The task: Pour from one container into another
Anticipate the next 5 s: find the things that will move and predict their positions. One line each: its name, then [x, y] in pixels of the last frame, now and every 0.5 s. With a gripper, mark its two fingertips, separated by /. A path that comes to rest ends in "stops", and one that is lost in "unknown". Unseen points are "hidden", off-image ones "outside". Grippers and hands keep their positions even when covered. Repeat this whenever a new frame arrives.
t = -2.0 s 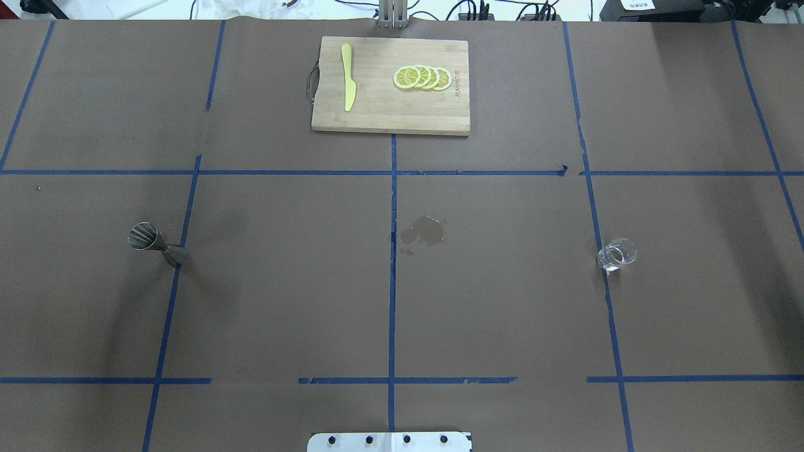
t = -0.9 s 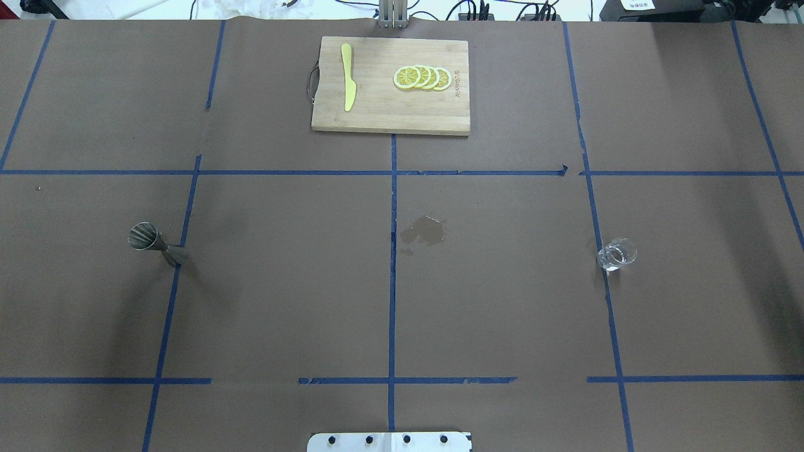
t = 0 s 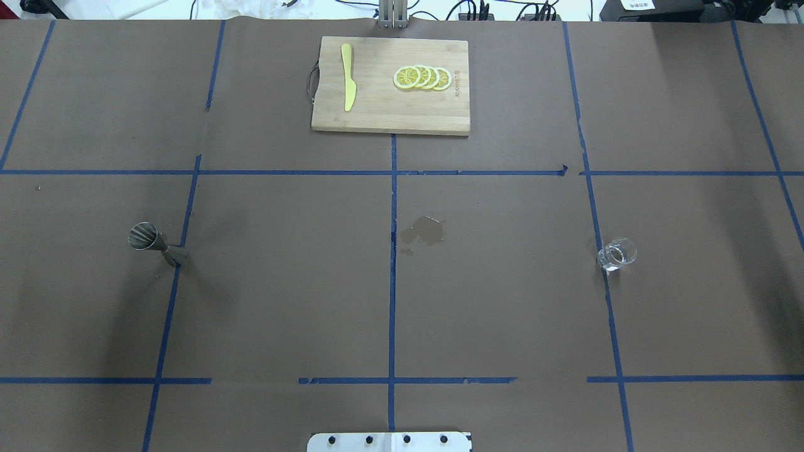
robot's left gripper: outside outside [1, 174]/[45, 173] [34, 197]/[77, 191] [74, 209]/[115, 206] [71, 225]/[120, 226] [97, 246]/[145, 250] [114, 261]/[164, 266] [120, 265]/[169, 269] [129, 264]/[177, 267] [136, 260]/[183, 262]

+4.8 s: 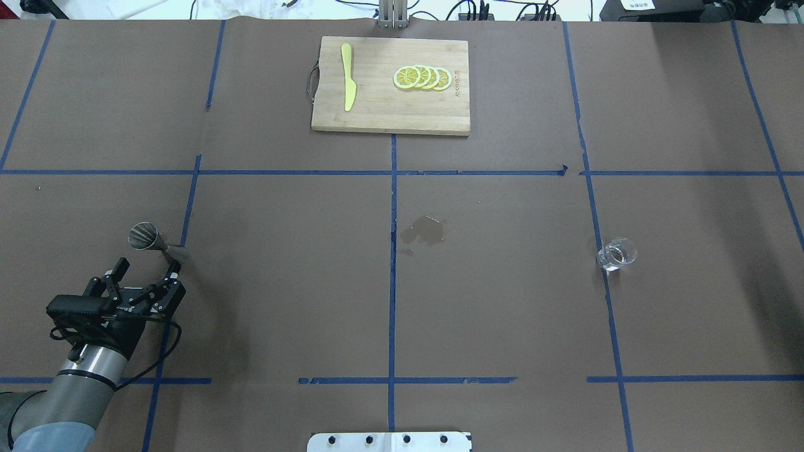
steel jigger: [158, 245] [158, 245] [158, 245] [158, 245] [158, 245] [156, 237] [154, 230] [161, 223] [170, 215] [219, 204] [241, 200]
robot's left gripper: [130, 260]/[178, 263] [144, 261]/[191, 263] [138, 253]/[186, 255] [134, 241]/[181, 241] [152, 234]/[193, 236] [163, 227]/[181, 228] [161, 221]/[173, 222] [170, 214]/[181, 215] [178, 209]/[189, 211] [227, 196]/[239, 200] [250, 191]/[262, 195]
robot's right gripper: outside outside outside outside outside outside outside outside outside [790, 168]/outside [729, 176]/[767, 170]

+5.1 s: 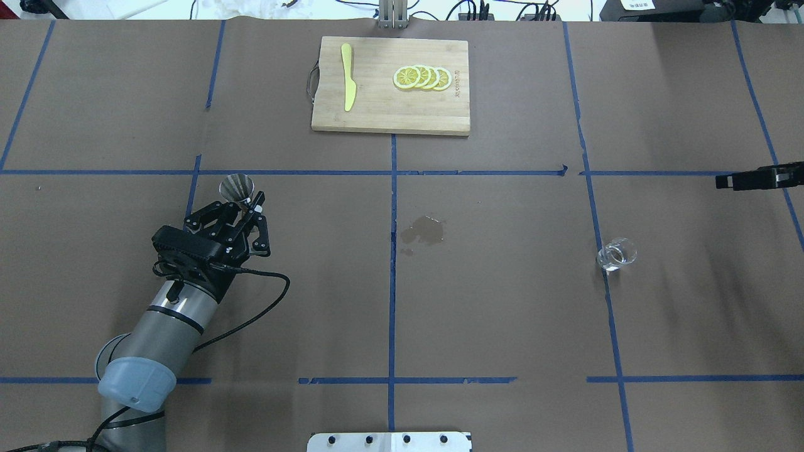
steel jigger: [245, 200] [245, 195] [245, 190] [244, 187] stops
robot's left gripper: [251, 190]/[263, 194] [252, 183]/[263, 187] [251, 180]/[263, 184] [250, 176]/[261, 180] stops
robot's right gripper: [717, 182]/[754, 177] [668, 211]/[710, 207] [625, 236]/[671, 232] [610, 269]/[659, 263] [597, 278]/[645, 273] [588, 276]/[635, 271] [590, 262]/[637, 259] [588, 256]/[634, 254] stops

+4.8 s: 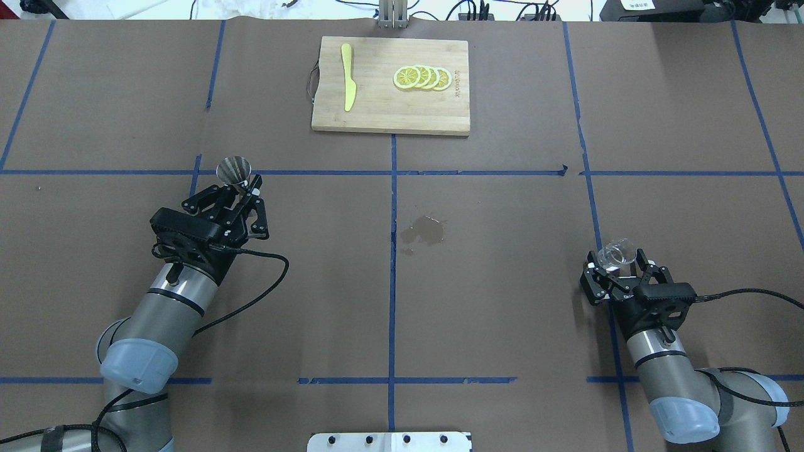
steel jigger: [241, 183] [241, 183] [244, 184] [255, 186] [288, 190] [331, 198] [350, 204] [366, 210] [381, 220] [395, 227] [403, 230]
clear glass measuring cup: [617, 255] [616, 254] [610, 251] [597, 244] [566, 235] [521, 238] [488, 249] [462, 244] [454, 235] [452, 217] [449, 206]
robot's left gripper: [248, 174]/[260, 177] [248, 174]/[260, 177] [249, 174]/[260, 178] [260, 178]/[271, 182] [294, 184]/[305, 189] [342, 193]/[352, 199] [366, 202]/[375, 208] [385, 204]/[393, 211] [394, 212]/[402, 220] [408, 221]/[416, 230] [414, 224]/[422, 233]
robot's right gripper: [590, 250]/[634, 249] [594, 246]/[621, 245] [592, 242]/[616, 242] [576, 234]/[602, 232] [543, 226]/[570, 222] [495, 229]/[524, 221] [464, 244]/[495, 232] [429, 239]/[462, 226] [430, 227]/[463, 213] [434, 212]/[465, 197] [428, 197]/[460, 181]

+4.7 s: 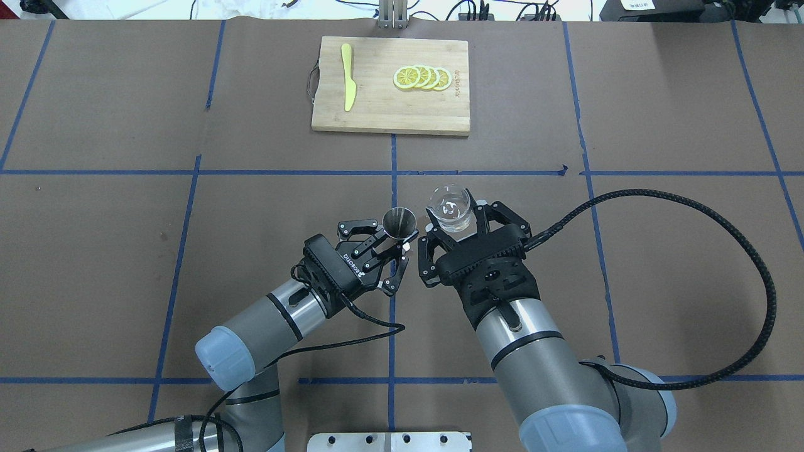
steel jigger: [400, 230] [405, 230] [410, 231] [415, 231] [416, 231] stops
clear glass measuring cup: [451, 210] [448, 204] [446, 198] [444, 194] [445, 195] [446, 198] [447, 200] stops
robot's left gripper: [410, 222]/[418, 232] [418, 224]/[426, 234] [424, 224]/[432, 234] [426, 224]/[434, 233] [427, 224]/[435, 233] [428, 225]/[436, 234] stops
robot's right gripper: [431, 205]/[463, 190] [426, 194]/[459, 177] [429, 194]/[460, 174] [436, 195]/[465, 174] [438, 197]/[466, 174] [441, 199]/[468, 176] [443, 201]/[468, 177] [445, 204]/[468, 179] stops

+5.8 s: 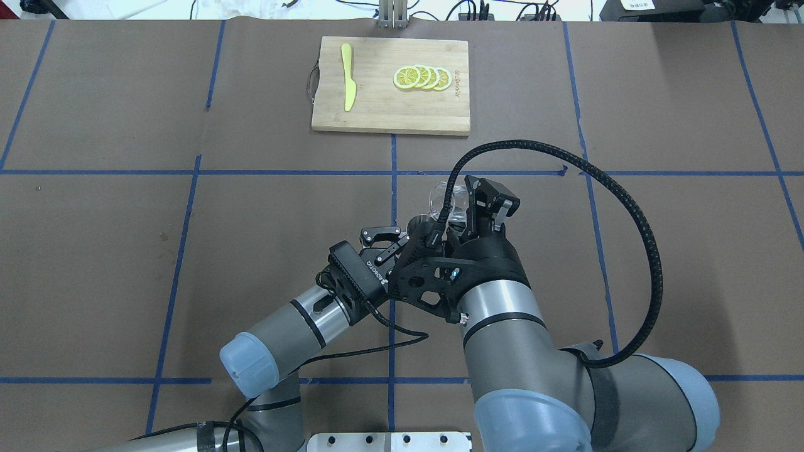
steel jigger: [421, 236] [422, 237] [421, 237] [418, 234] [414, 232] [382, 219] [341, 201] [303, 192] [231, 185] [111, 175] [36, 191]
clear glass measuring cup: [452, 206] [453, 207] [452, 207] [448, 207] [443, 206] [471, 207] [514, 209] [551, 208] [577, 204] [587, 199] [589, 198]
robot's left gripper: [433, 230]/[441, 239] [433, 230]/[441, 240] [433, 232]/[441, 241] [433, 232]/[441, 241] [431, 227]/[440, 237] [393, 208]/[402, 216] [347, 186]/[357, 194] [316, 178]/[327, 185] [239, 163]/[250, 169] [113, 161]/[125, 166] [39, 179]/[52, 183]
robot's right gripper: [453, 204]/[470, 176] [454, 204]/[470, 176] [453, 205]/[469, 177] [439, 214]/[461, 190] [430, 210]/[458, 187] [450, 205]/[483, 188] [497, 206]/[530, 196] [534, 206]/[563, 202] [561, 194]/[589, 191] [569, 190]/[597, 188] [570, 189]/[598, 187]

